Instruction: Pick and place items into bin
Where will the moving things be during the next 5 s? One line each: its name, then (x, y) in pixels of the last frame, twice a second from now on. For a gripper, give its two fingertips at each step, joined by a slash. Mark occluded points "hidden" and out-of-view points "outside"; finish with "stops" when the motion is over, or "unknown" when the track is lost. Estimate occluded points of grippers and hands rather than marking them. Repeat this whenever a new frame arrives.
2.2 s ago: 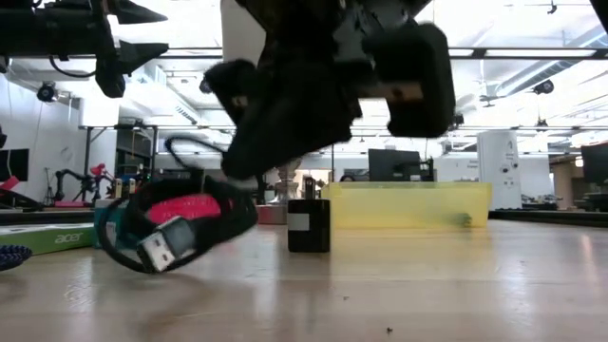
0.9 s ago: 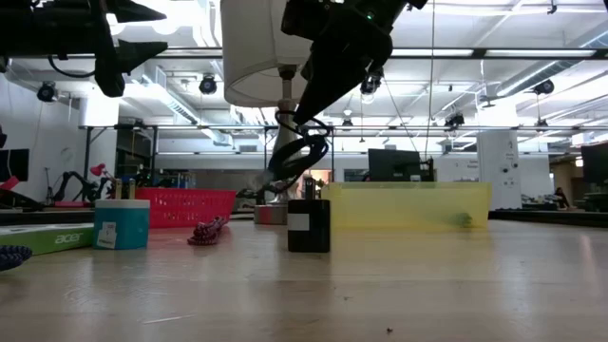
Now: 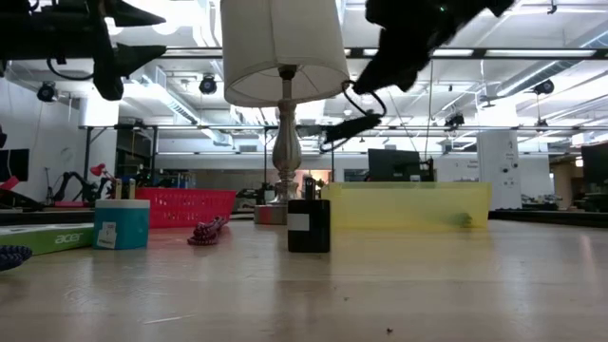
black coiled USB cable: (349, 123) (385, 161) (385, 165) (385, 185) (385, 198) hidden hidden hidden hidden hidden hidden
left gripper: (167, 48)/(166, 20) (164, 48)/(163, 18) (163, 47)/(161, 17) (163, 46)/(161, 17) (163, 46)/(161, 16) (163, 46)/(161, 16) (163, 45)/(161, 16) (163, 45)/(161, 15) (164, 44)/(161, 15) (165, 42)/(161, 11) (171, 38)/(163, 3)
right gripper: (353, 87)/(358, 92) (378, 128)/(383, 133) (376, 131)/(381, 135) (380, 160)/(385, 163) (381, 177)/(389, 181) (376, 172)/(389, 178) (364, 149)/(377, 160) (353, 125)/(365, 142) (346, 101)/(356, 124) (354, 82)/(358, 111) (360, 92)/(364, 118)

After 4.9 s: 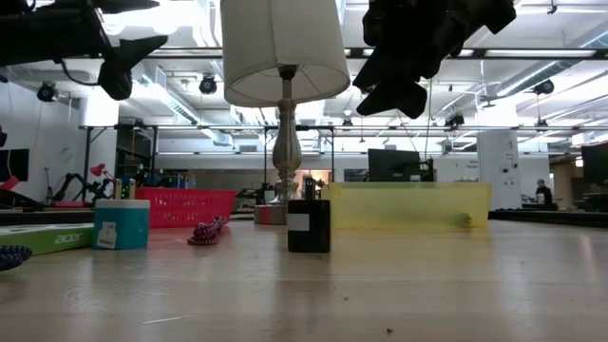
red braided cable: (207, 232) (207, 232) (207, 232) (207, 232) (207, 232) (206, 232) (199, 231) (192, 230) (202, 203) (238, 137) (260, 95)
left gripper: (168, 38)/(161, 4) (181, 36)/(172, 0) (208, 67)/(211, 32) (228, 118)/(246, 86) (208, 163)/(241, 143) (197, 206)/(235, 194) (197, 214)/(225, 209) (197, 223)/(216, 224) (213, 201)/(224, 204) (250, 132)/(258, 132) (275, 87)/(280, 84)
right gripper: (352, 85)/(357, 112) (389, 122)/(389, 141) (456, 169)/(463, 176) (519, 207)/(532, 209) (508, 203)/(523, 205) (487, 196)/(502, 198) (477, 178)/(490, 181) (468, 160)/(478, 164) (448, 131)/(455, 137) (413, 84)/(416, 95) (372, 52)/(374, 69)

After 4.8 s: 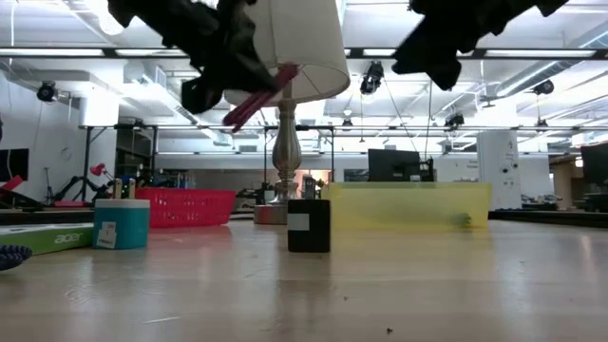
red braided cable: (259, 98) (262, 92) (265, 86) (265, 85) (264, 85) (282, 109) (312, 127) (372, 116) (407, 141) hidden hidden
left gripper: (273, 91)/(278, 88) (277, 82)/(283, 78) (282, 72)/(287, 68) (283, 70)/(288, 66) (284, 70)/(289, 66) (283, 74)/(287, 64) (281, 76)/(285, 61) (278, 75)/(282, 57) (278, 76)/(282, 58) stops
right gripper: (392, 56)/(392, 70) (342, 47)/(346, 68) (292, 38)/(299, 66) (281, 40)/(289, 65) (280, 45)/(289, 65) (291, 67)/(297, 80) (314, 87)/(317, 93) (367, 81)/(371, 86) (396, 108)/(401, 112) (393, 117)/(402, 118) (390, 126)/(403, 124)

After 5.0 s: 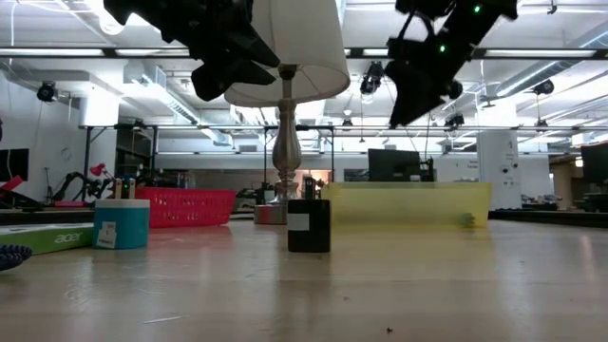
blue braided cable: (9, 256) (9, 256) (9, 256) (9, 256) (9, 256) (9, 256) (9, 256) (9, 256) (9, 256) (7, 238) (49, 187)
left gripper: (276, 81)/(280, 63) (276, 81)/(280, 63) (270, 67)/(275, 43) (257, 44)/(263, 10) outside outside outside outside outside outside outside
right gripper: (390, 126)/(403, 124) (384, 71)/(389, 81) (390, 72)/(391, 85) (398, 96)/(400, 106) (400, 97)/(401, 106) (402, 100)/(402, 108) (404, 102)/(404, 110) (405, 105)/(406, 113) (408, 109)/(409, 117) stops

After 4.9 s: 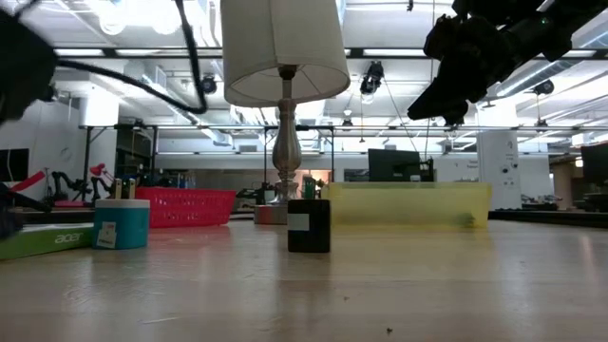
blue braided cable: (5, 219) (227, 63) (331, 13) (356, 33) (371, 43) (375, 31) (375, 31) (375, 33) (374, 34) (375, 41) (379, 64)
right gripper: (409, 110)/(409, 118) (409, 107)/(409, 114) (409, 80)/(405, 94) (409, 36)/(398, 63) (415, 3)/(392, 28) (396, 1)/(378, 31) (378, 5)/(371, 39) (369, 4)/(367, 38) (363, 5)/(363, 33) (363, 19)/(363, 31) (364, 41)/(365, 48)

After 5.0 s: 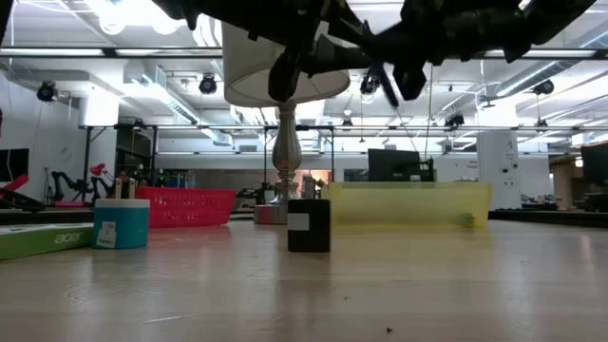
blue braided cable: (379, 64) (389, 124) (393, 147) (390, 167) (373, 183) (359, 193) (359, 193) (359, 193) hidden hidden hidden
left gripper: (372, 63)/(377, 40) (364, 60)/(377, 42) (306, 57)/(317, 43) (258, 59)/(265, 48) (226, 73)/(233, 62) (207, 86)/(216, 76) (203, 93)/(215, 85) stops
right gripper: (364, 41)/(365, 48) (376, 110)/(379, 117) (381, 130)/(384, 136) (378, 152)/(385, 158) (370, 160)/(383, 166) (365, 151)/(379, 157) (355, 149)/(366, 157) (346, 180)/(355, 186) (342, 193)/(351, 197) (345, 191)/(354, 196) (349, 187)/(357, 192)

